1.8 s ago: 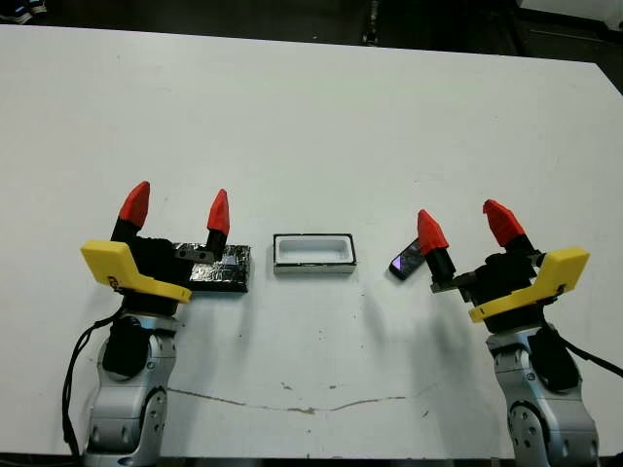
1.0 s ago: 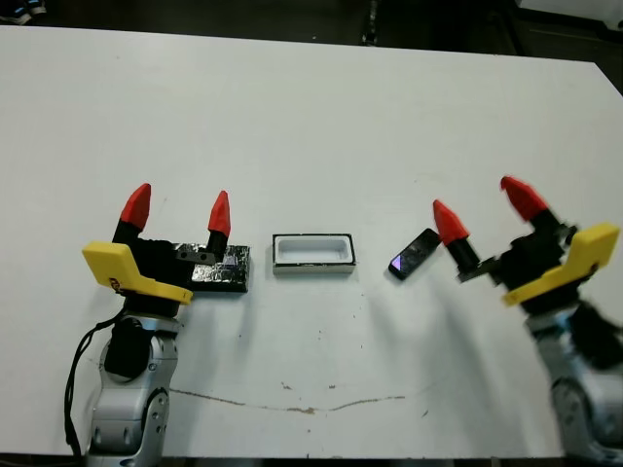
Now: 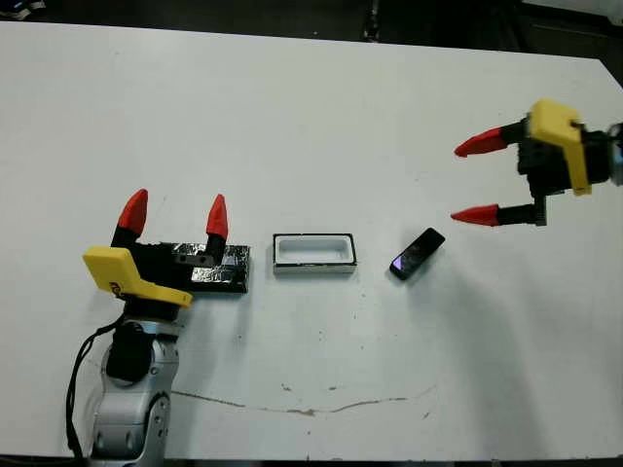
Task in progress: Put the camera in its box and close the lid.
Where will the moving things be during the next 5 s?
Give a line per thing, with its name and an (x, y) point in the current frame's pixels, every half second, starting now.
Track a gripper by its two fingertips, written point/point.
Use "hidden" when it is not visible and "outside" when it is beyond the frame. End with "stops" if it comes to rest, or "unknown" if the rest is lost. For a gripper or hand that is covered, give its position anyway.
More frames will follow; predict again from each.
small black camera: (417, 254) (417, 254) (417, 254) (417, 254) (418, 254) (424, 249) (420, 226) (375, 202) (326, 212) (311, 221) (308, 232)
right gripper: (451, 216)/(455, 153) (442, 238)/(436, 179) (434, 260)/(418, 204) (427, 275)/(409, 221) (423, 268)/(412, 237) (430, 260)/(421, 237) (425, 240)/(422, 215) (378, 220)/(381, 193) (330, 230)/(333, 203) (315, 239)/(317, 214) (311, 250)/(314, 225)

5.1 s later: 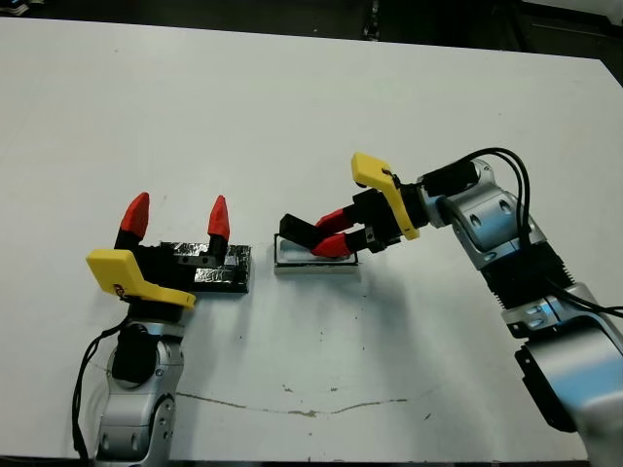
small black camera: (308, 234) (315, 237) (316, 239) (315, 250) stops
left gripper: (146, 193)/(221, 196) (146, 193)/(221, 196) (147, 193)/(222, 196) (147, 193)/(222, 196) (148, 193)/(223, 196) (142, 185)/(219, 193) (131, 131)/(213, 175) (184, 144)/(202, 221) (208, 185)/(201, 256) (221, 206)/(208, 274) (230, 223)/(215, 288)
right gripper: (311, 252)/(314, 228) (320, 255)/(322, 230) (321, 256)/(322, 231) (330, 266)/(325, 223) (348, 232)/(352, 168) (408, 225)/(440, 197) (453, 227)/(478, 222) (458, 221)/(463, 219) stops

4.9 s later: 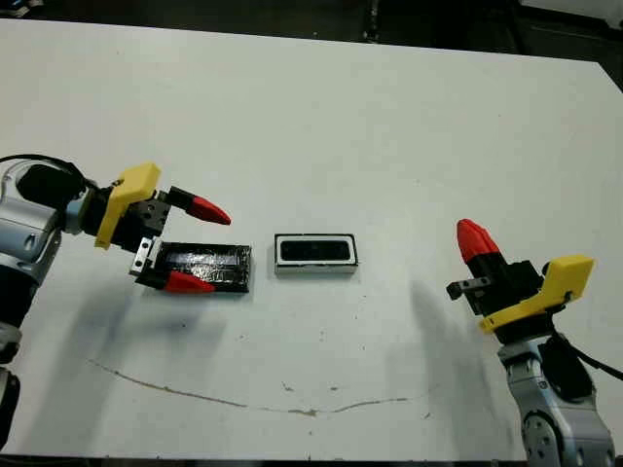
shiny black box lid: (201, 268) (203, 265) (205, 262) (209, 243) (216, 226) (238, 233) (259, 240) (275, 243) (287, 246) (302, 248) (320, 249)
left gripper: (231, 223)/(214, 289) (227, 224)/(217, 284) (223, 229)/(220, 278) (220, 217)/(225, 256) (223, 203)/(235, 236) (246, 210)/(255, 245) (269, 217)/(275, 254) (285, 221)/(290, 259) (296, 224)/(302, 262) (312, 226)/(318, 264) (332, 227)/(336, 265)

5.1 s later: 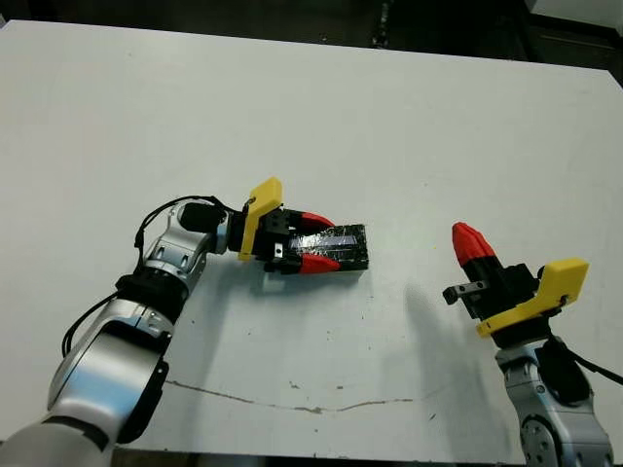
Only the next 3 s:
left gripper: (336, 228)/(340, 266) (342, 233)/(344, 270) (333, 229)/(337, 276) (321, 228)/(326, 285) (257, 219)/(267, 272) (201, 188)/(231, 230) (178, 189)/(214, 200)

